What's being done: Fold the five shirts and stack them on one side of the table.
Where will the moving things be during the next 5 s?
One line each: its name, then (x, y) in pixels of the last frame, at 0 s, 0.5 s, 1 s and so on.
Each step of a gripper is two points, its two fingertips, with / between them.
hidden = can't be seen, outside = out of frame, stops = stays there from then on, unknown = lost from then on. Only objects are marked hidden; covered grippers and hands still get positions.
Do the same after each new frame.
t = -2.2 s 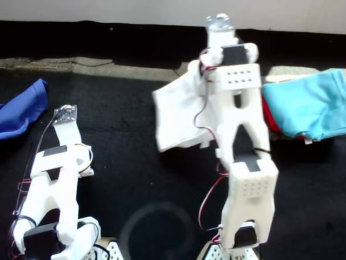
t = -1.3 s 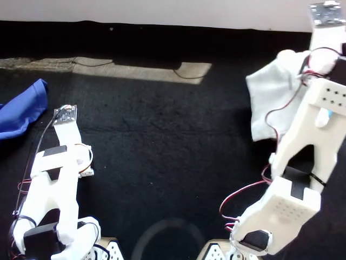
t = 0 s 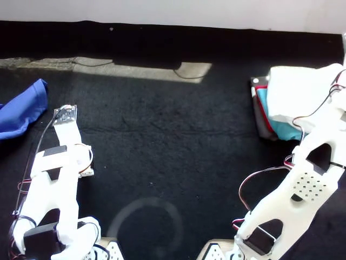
left gripper: (77, 155)/(72, 156) (77, 155)/(72, 156) (77, 155)/(72, 156) (77, 155)/(72, 156) (77, 155)/(72, 156) (77, 155)/(72, 156) (77, 155)/(72, 156) (47, 148)/(41, 151) outside outside outside
right gripper: (337, 75)/(343, 78) (339, 76)/(345, 79) outside outside (328, 78)/(343, 85) (310, 88)/(331, 96) (297, 103)/(318, 109) (298, 93)/(317, 98) (283, 90)/(302, 91) (258, 97)/(278, 95) (258, 97)/(278, 95)

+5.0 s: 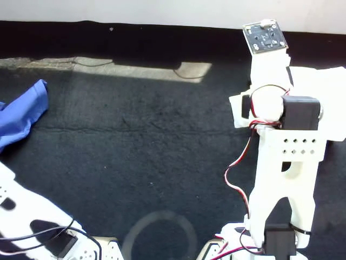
blue T-shirt: (20, 115) (23, 122) (85, 138) (130, 148) (127, 144) stops
left gripper: outside (18, 104)/(13, 107) (101, 111)/(74, 113) (131, 114)/(91, 117) (58, 110)/(25, 119) (55, 113)/(31, 120) (56, 108)/(44, 112) (59, 107)/(47, 109) (64, 109)/(43, 113) (62, 106)/(47, 109) (49, 105)/(43, 107)
right gripper: (258, 97)/(278, 95) (256, 100)/(276, 98) (253, 105)/(273, 103) (251, 108)/(269, 106) (244, 107)/(264, 104) (238, 107)/(259, 103) (237, 115)/(260, 110) (236, 126)/(262, 120) (236, 137)/(264, 129) stops

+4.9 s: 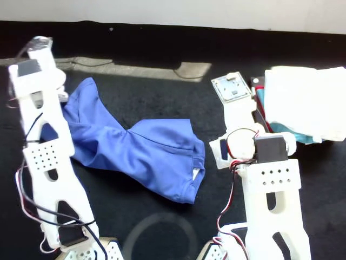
blue T-shirt: (126, 143) (119, 140) (115, 141) (115, 141) (114, 141) (112, 141) (111, 142) (110, 142) (113, 139) (128, 121) (145, 94)
left gripper: (58, 103)/(53, 105) (21, 113)/(12, 116) (25, 124)/(3, 131) (31, 122)/(8, 128) (21, 119)/(10, 123) (5, 124)/(0, 127) (3, 129)/(0, 131) (3, 130)/(0, 132) (5, 128)/(2, 131) (14, 120)/(9, 122) (22, 83)/(16, 85)
right gripper: (236, 139)/(264, 131) (236, 139)/(264, 131) (236, 139)/(264, 131) (234, 139)/(262, 131) (216, 141)/(244, 131) (173, 132)/(196, 121) (148, 124)/(168, 115) (144, 118)/(163, 110) (156, 113)/(166, 108) (184, 74)/(191, 72) (227, 24)/(235, 22)

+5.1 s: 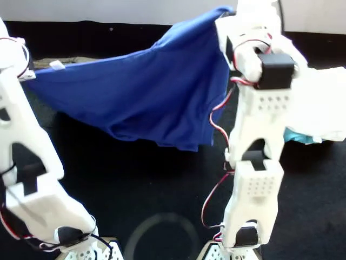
blue T-shirt: (149, 88) (157, 79) (172, 88) (178, 111) (182, 137) (153, 121) (137, 112) (138, 115) (141, 116) (146, 121) (148, 129)
left gripper: (24, 74)/(18, 76) (19, 78)/(13, 81) (7, 83)/(2, 87) (4, 90)/(0, 93) (2, 97)/(0, 100) (4, 83)/(0, 86) (24, 61)/(18, 63) (41, 58)/(35, 60) (51, 69)/(45, 70) (56, 79)/(51, 81) (62, 90)/(57, 92)
right gripper: (237, 13)/(244, 12) (258, 0)/(265, 0) (290, 0)/(299, 0) (314, 29)/(321, 29) (337, 66)/(341, 65) (272, 15)/(278, 14) (238, 3)/(245, 3) (228, 17)/(235, 15) (221, 17)/(228, 16) (210, 30)/(217, 29) (210, 59)/(216, 57)

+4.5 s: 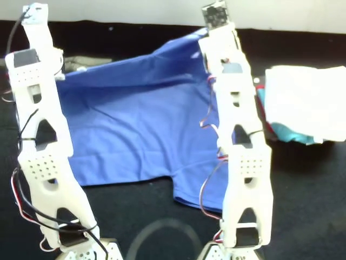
blue T-shirt: (146, 121) (148, 129) (149, 135) (149, 136) (150, 139) (151, 143) (151, 146) (151, 148) (151, 149) (149, 145) (146, 140)
left gripper: (56, 79)/(51, 81) (62, 90)/(57, 92) (68, 108)/(62, 109) (70, 118)/(65, 119) (69, 128)/(64, 128) (67, 137)/(62, 137) (67, 149)/(61, 149) (70, 159)/(60, 158) (74, 164)/(56, 163) (74, 151)/(57, 151) (73, 134)/(59, 134)
right gripper: (210, 30)/(217, 29) (210, 59)/(216, 57) (212, 86)/(218, 85) (216, 90)/(222, 90) (224, 91)/(230, 90) (228, 116)/(233, 115) (234, 137)/(240, 136) (237, 151)/(243, 151) (231, 164)/(240, 164) (225, 154)/(234, 153) (219, 138)/(227, 136)

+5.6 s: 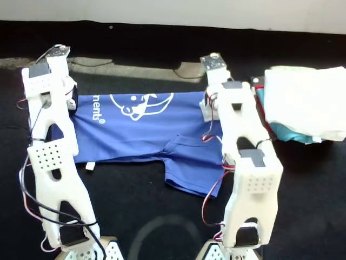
left gripper: (71, 114)/(61, 115) (62, 110)/(55, 111) (68, 137)/(60, 137) (72, 153)/(66, 153) stops
right gripper: (212, 118)/(220, 116) (216, 120)/(222, 119) (203, 142)/(210, 140) (195, 151)/(203, 148) (194, 153)/(201, 150) (188, 156)/(195, 152) (182, 169)/(189, 164) (180, 177)/(188, 172) (183, 181)/(190, 177) (185, 186)/(193, 181) (188, 190)/(195, 185)

